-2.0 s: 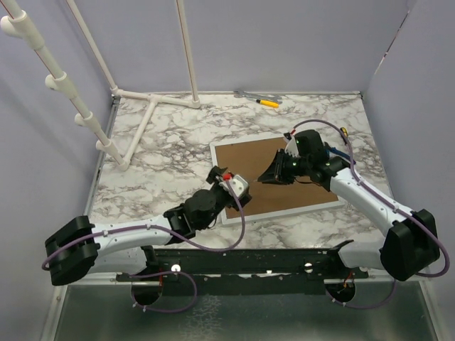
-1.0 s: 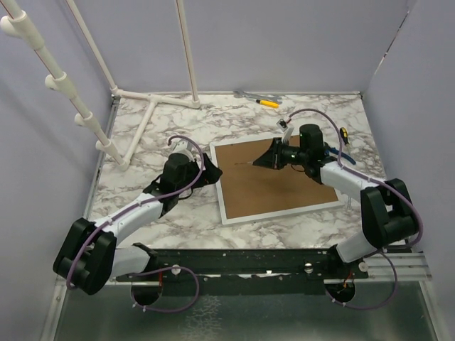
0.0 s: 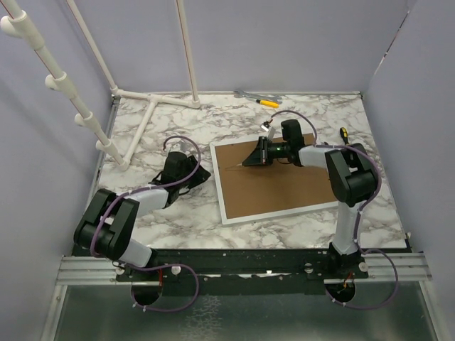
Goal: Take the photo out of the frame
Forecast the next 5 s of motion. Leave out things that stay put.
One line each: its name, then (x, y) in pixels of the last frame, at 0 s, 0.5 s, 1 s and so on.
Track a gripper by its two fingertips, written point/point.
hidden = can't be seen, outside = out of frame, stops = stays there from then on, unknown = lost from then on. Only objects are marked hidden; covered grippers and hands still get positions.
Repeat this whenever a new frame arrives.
thin clear-handled screwdriver: (244, 164) (241, 163) (240, 162) (238, 162) (238, 161) (237, 161) (236, 159) (232, 158) (227, 157) stops
robot's left gripper: (204, 177)/(210, 174) (207, 173)/(212, 170) (211, 170)/(214, 169) (214, 168)/(215, 167) stops
robot's right gripper: (244, 164)/(244, 164) (242, 163)/(242, 163) (239, 163)/(240, 163) (238, 163)/(238, 164) (237, 163)/(238, 164) (236, 162)/(237, 162) (235, 161)/(236, 161) (231, 158)/(232, 158) (225, 158)/(226, 158) (220, 157)/(222, 157) (220, 157)/(222, 156)

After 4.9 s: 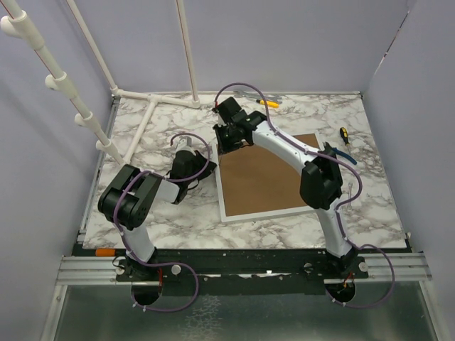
white picture frame with brown backing: (272, 175) (280, 178) (280, 178) (280, 178) (280, 178) (280, 178) (276, 184) (270, 189) (266, 191) (264, 191) (260, 189)
thin clear-handled screwdriver: (220, 155) (239, 168) (257, 170) (282, 169) (298, 170) (301, 172) (299, 175) hidden hidden hidden hidden
robot's left gripper: (216, 165)/(217, 165) (220, 177)/(221, 177) (209, 169)/(218, 167) (212, 139)/(232, 142) (238, 137)/(252, 146) (244, 145)/(252, 151) (241, 151)/(244, 153) (216, 168)/(219, 169) (206, 171)/(213, 171) (216, 163)/(227, 164) (214, 164)/(226, 165)
robot's right gripper: (218, 155)/(220, 154) (240, 169)/(241, 169) (257, 169)/(258, 169) (281, 163)/(282, 163) (301, 168)/(303, 168) (301, 170)/(302, 170) (299, 173)/(301, 173) (295, 177)/(296, 178) (319, 181)/(321, 182) (337, 194)/(338, 195) (327, 196)/(329, 198)

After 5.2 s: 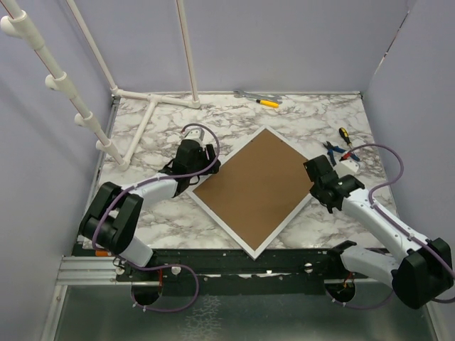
white picture frame with brown backing: (257, 188) (245, 181) (241, 178) (237, 174) (241, 172) stops
thin clear-handled screwdriver: hidden hidden hidden hidden hidden (294, 145) (286, 151) (274, 162) (264, 171) (262, 168) (261, 165)
robot's left gripper: (207, 163)/(219, 162) (185, 165)/(198, 160) (179, 171)/(181, 170) (179, 180)/(181, 178) (195, 188)/(197, 187) (193, 187)/(198, 185) (203, 173)/(217, 171) (232, 171)/(245, 179) (238, 165)/(248, 170) (242, 165)/(246, 168) (243, 167)/(246, 170)
robot's right gripper: (320, 191)/(322, 193) (309, 176)/(311, 177) (306, 166)/(308, 167) (294, 152)/(296, 153) (292, 142)/(293, 143) (301, 140)/(302, 141) (272, 153)/(274, 153) (262, 163)/(263, 163) (262, 169)/(263, 169) (261, 165)/(261, 166) (259, 162)/(260, 163)

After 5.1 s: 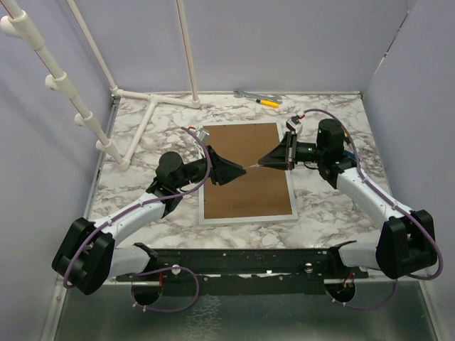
thin clear-handled screwdriver: (260, 164) (259, 165) (262, 170) (264, 172) (266, 172) (265, 171) (262, 170) (266, 170) (268, 166) (254, 177) (239, 188)
robot's left gripper: (243, 167)/(246, 170) (244, 170)/(244, 170) (247, 177)/(247, 177) (249, 174)/(249, 174) (247, 173)/(247, 173) (245, 172)/(246, 172) (226, 167)/(237, 164) (194, 172)/(213, 164) (183, 176)/(203, 170) (188, 191)/(197, 187) (193, 197)/(199, 194)
robot's right gripper: (259, 162)/(259, 163) (258, 161)/(259, 164) (260, 167)/(260, 166) (261, 170)/(260, 168) (262, 171)/(261, 171) (262, 172)/(262, 172) (262, 170)/(262, 170) (266, 171)/(267, 171) (267, 166)/(268, 166) (249, 179)/(250, 179) (233, 194)/(234, 195)

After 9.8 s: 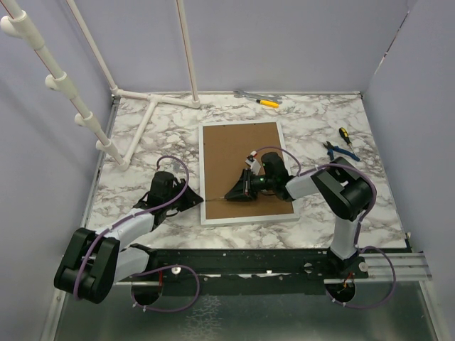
white picture frame with brown backing: (245, 170) (245, 170) (245, 170) (248, 168) (251, 167) (253, 166) stops
thin clear-handled screwdriver: (225, 198) (225, 198) (225, 198) (228, 196) (230, 195) (229, 197) (230, 199) (239, 199) (241, 193) (245, 190) (247, 185)
robot's left gripper: (202, 200)/(203, 199) (202, 200)/(203, 199) (202, 200)/(203, 199) (206, 199)/(206, 198) (214, 198)/(214, 198) (217, 197)/(217, 197) (219, 197)/(219, 197) (221, 200)/(221, 200) (222, 204)/(223, 203) (217, 192)/(228, 191) (216, 173)/(231, 184)
robot's right gripper: (226, 198)/(227, 199) (225, 198)/(226, 199) (225, 199)/(226, 199) (227, 197)/(229, 198) (231, 195)/(232, 196) (228, 201)/(230, 201) (228, 202)/(230, 202) (240, 201)/(242, 202) (239, 198)/(240, 198) (244, 193)/(245, 193) (248, 186)/(249, 186)

